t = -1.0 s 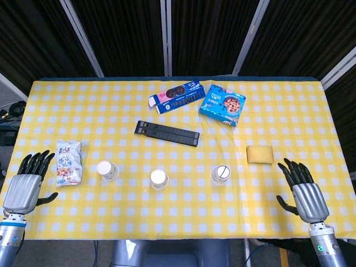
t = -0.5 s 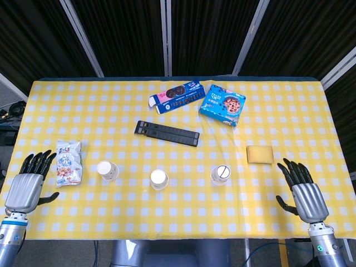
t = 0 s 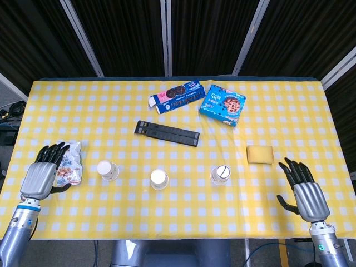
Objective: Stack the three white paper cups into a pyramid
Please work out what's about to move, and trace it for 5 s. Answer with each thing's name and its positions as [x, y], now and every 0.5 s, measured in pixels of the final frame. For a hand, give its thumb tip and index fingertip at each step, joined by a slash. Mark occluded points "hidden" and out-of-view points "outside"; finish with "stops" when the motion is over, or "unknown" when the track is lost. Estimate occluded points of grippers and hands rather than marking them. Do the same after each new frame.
white paper cup: [108, 170] [108, 170] [108, 171] [111, 172] [118, 172] [145, 180] [155, 177] stops
white paper cup: [159, 180] [159, 180] [159, 180] [159, 180] [159, 180] [164, 179] [173, 178] stops
left robot hand: [71, 185]/[69, 146] [87, 177]/[92, 154] [97, 179]/[103, 156] [105, 180]/[111, 162] [112, 180]/[118, 164] [139, 186]/[146, 171] [151, 185]/[161, 165] [135, 186]/[147, 152] [89, 187]/[95, 150] [76, 191]/[80, 154] [78, 194]/[84, 156]
right robot hand: [278, 196]/[279, 163] [278, 196]/[279, 164] [278, 196]/[280, 163] [278, 196]/[280, 163] [278, 196]/[280, 163] [279, 196]/[281, 162] [279, 196]/[282, 162] [277, 196]/[279, 163] [261, 197]/[259, 164] [238, 192]/[230, 165] [227, 184]/[221, 161]

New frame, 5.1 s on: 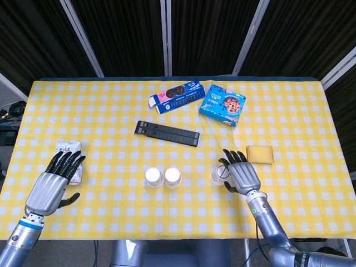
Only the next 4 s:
white paper cup with black line: [220, 175] [216, 175] [199, 169] [170, 168] [159, 175] [161, 174] stops
right robot hand: [225, 182]/[219, 161] [221, 181]/[216, 164] [205, 177]/[200, 159] [178, 177]/[169, 159] [166, 184]/[158, 166] [167, 182]/[159, 164] [170, 181]/[160, 159] [186, 175]/[175, 146] [239, 179]/[237, 146]

